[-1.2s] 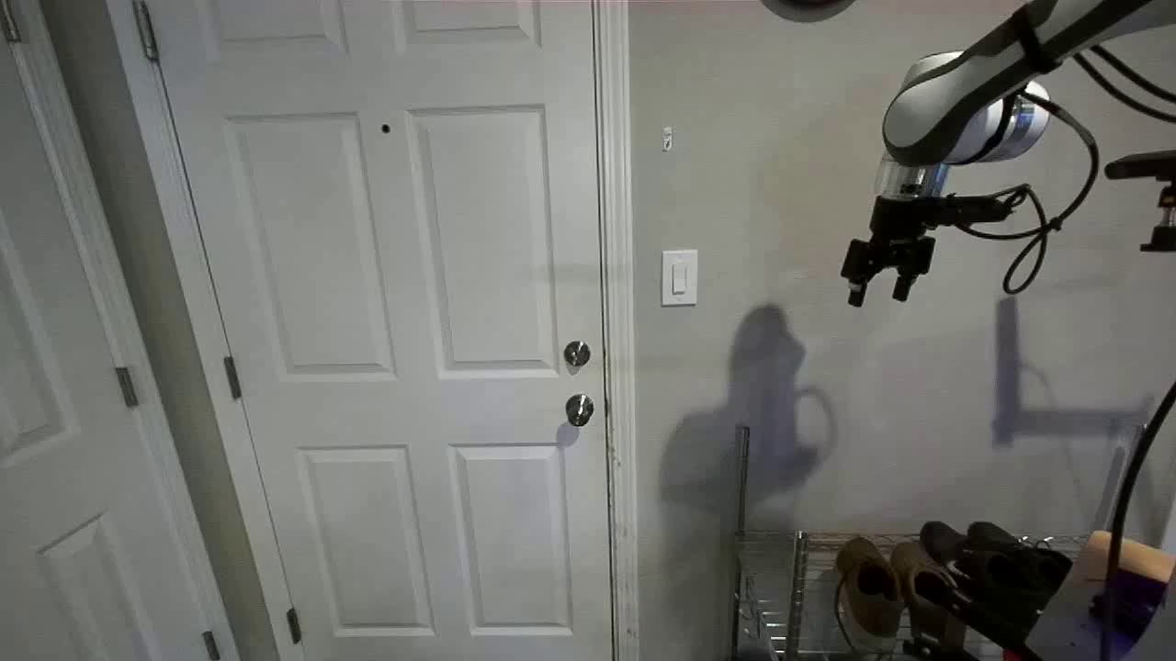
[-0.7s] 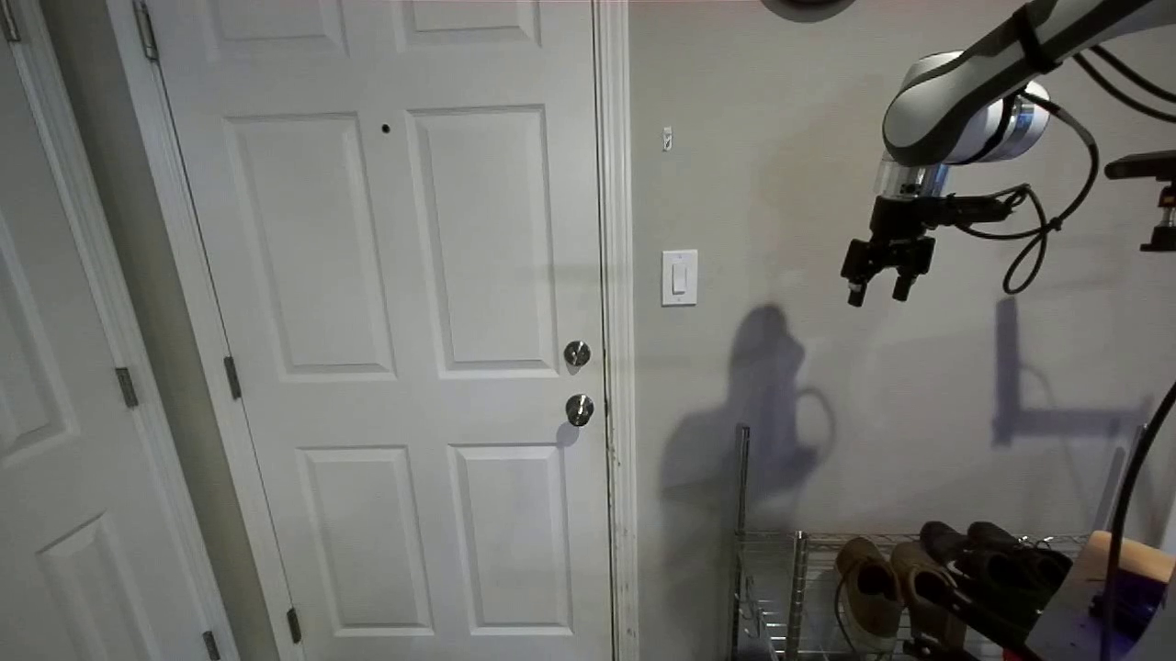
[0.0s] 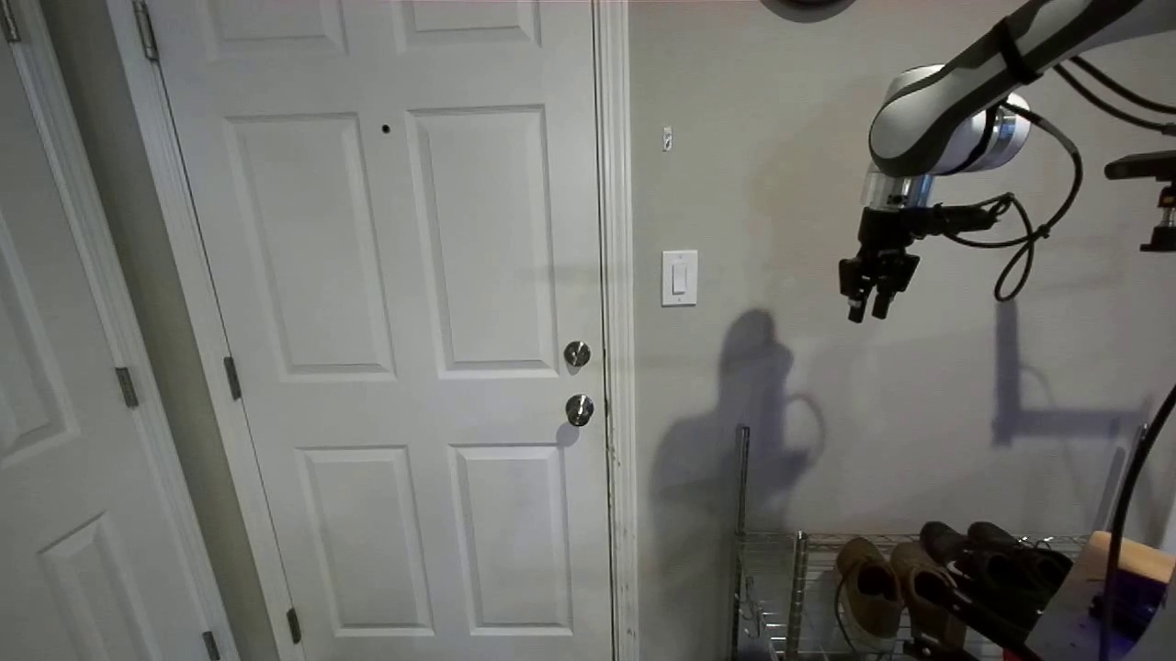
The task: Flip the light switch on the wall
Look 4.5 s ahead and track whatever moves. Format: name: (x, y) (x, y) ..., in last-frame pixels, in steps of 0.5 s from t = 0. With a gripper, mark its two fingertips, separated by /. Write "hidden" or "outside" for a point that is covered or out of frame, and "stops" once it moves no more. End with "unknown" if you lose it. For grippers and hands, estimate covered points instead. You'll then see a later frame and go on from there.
black two-finger robot gripper: (856, 319)/(878, 316) (812, 339)/(819, 337) (769, 337)/(773, 336) (729, 330)/(732, 328) (716, 320)/(720, 318) (702, 313)/(705, 311) (695, 309)/(699, 308) (687, 303)/(691, 301) (679, 297)/(682, 295) (674, 294)/(678, 292)

